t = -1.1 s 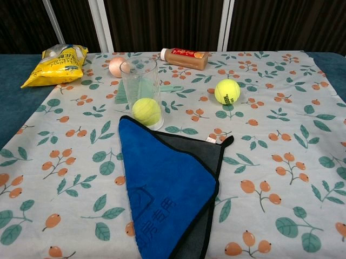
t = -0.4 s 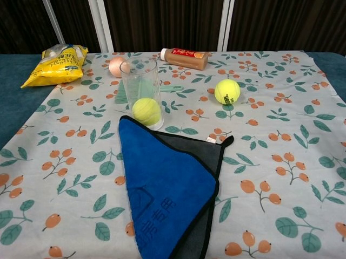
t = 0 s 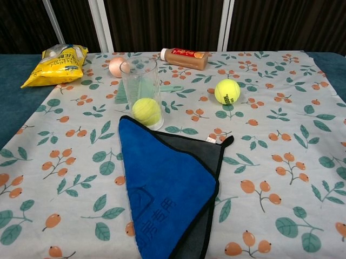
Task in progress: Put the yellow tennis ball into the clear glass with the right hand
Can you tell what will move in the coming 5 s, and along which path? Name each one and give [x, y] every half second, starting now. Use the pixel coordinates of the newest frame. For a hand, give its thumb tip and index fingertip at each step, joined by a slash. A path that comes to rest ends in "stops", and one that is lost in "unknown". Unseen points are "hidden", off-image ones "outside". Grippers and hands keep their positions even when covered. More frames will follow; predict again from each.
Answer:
yellow tennis ball: [227, 92] [227, 92] [227, 92] [227, 92] [227, 92] [227, 91] [226, 77] [219, 33] [183, 9] [139, 34] [139, 53]
right robot hand: outside outside [255, 94]/[240, 51] [238, 100]/[229, 63] [229, 107]/[222, 73] [224, 103]/[222, 78] [222, 90]/[220, 65] [216, 50]/[214, 18] [182, 26]/[177, 0] [139, 53]/[131, 16] [139, 70]/[128, 36]

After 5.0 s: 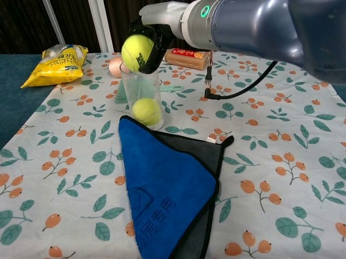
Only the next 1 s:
yellow tennis ball: [139, 53] [142, 88] [142, 89]
right robot hand: [139, 70]/[128, 36] [158, 53]/[148, 12] [259, 40]/[263, 0]

